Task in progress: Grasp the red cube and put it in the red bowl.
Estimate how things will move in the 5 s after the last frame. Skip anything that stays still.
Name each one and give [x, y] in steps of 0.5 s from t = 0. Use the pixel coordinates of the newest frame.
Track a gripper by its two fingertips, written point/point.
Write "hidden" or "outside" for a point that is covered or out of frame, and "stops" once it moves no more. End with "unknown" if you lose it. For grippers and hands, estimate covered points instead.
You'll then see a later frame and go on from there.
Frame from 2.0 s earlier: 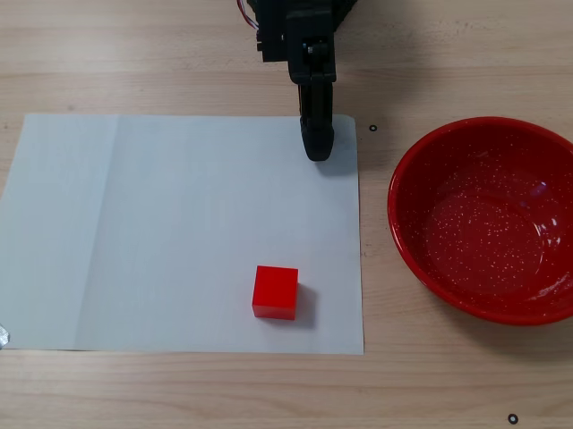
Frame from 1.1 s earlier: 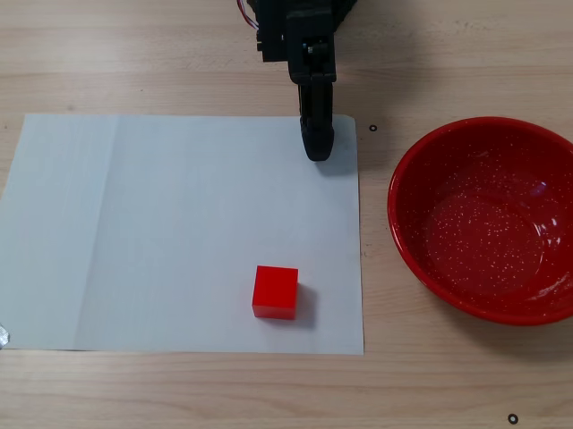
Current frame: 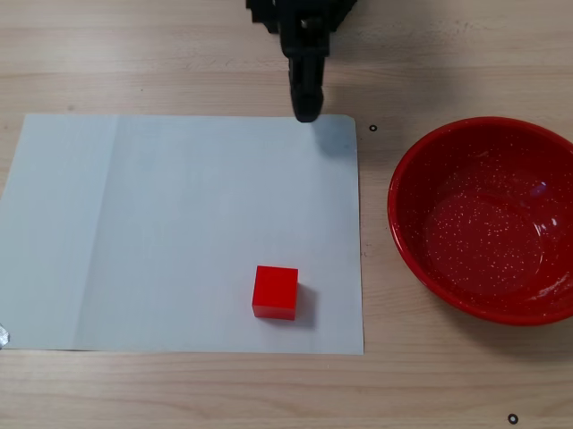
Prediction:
red cube: [276, 292] [276, 292] [276, 292] [276, 292] [276, 292] [276, 292] [276, 292] [276, 292] [275, 291] [273, 278] [279, 235]
black robot gripper: [306, 115]/[306, 120] [293, 112]/[293, 117] [276, 141]/[274, 150] [266, 169]/[258, 205] [270, 201]/[257, 284] [276, 223]/[264, 333] [278, 242]/[267, 354] [279, 258]/[270, 368] [278, 262]/[269, 350] [275, 255]/[264, 316] [281, 210]/[273, 273]

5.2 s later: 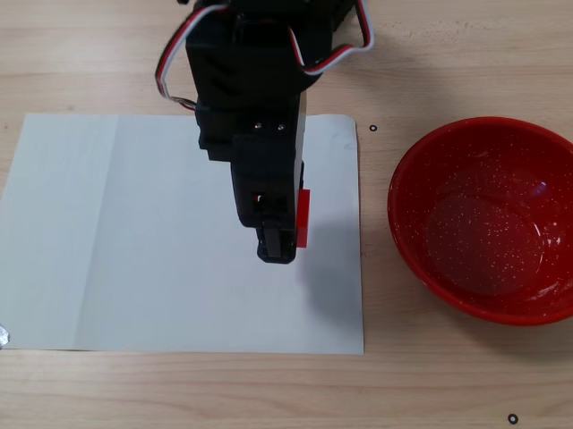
red cube: [281, 217] [359, 209] [441, 190] [494, 207] [505, 258] stops
black robot gripper: [283, 192]/[277, 256] [355, 184]/[361, 245] [428, 169]/[460, 228] [467, 153]/[516, 206] [470, 154]/[513, 196] [447, 155]/[461, 173] [386, 145]/[393, 156] [346, 142]/[348, 148] [337, 150]/[339, 156] [328, 158]/[330, 163] [323, 160]/[323, 164]

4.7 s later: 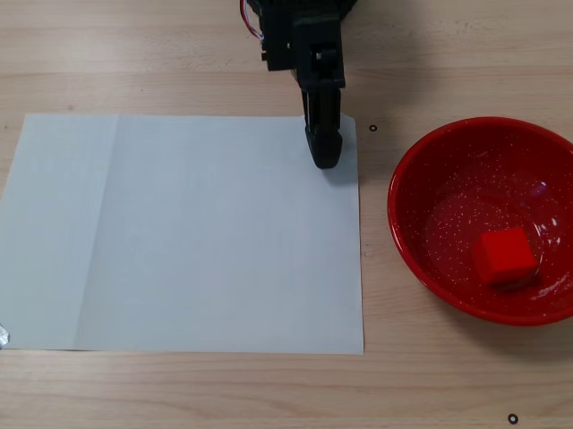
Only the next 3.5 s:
black robot gripper: [325, 161]/[326, 165] [321, 159]/[321, 163] [317, 156]/[317, 161] [314, 155]/[314, 159] [314, 154]/[315, 159] [315, 154]/[316, 158] [317, 154]/[318, 158] [322, 154]/[323, 158]

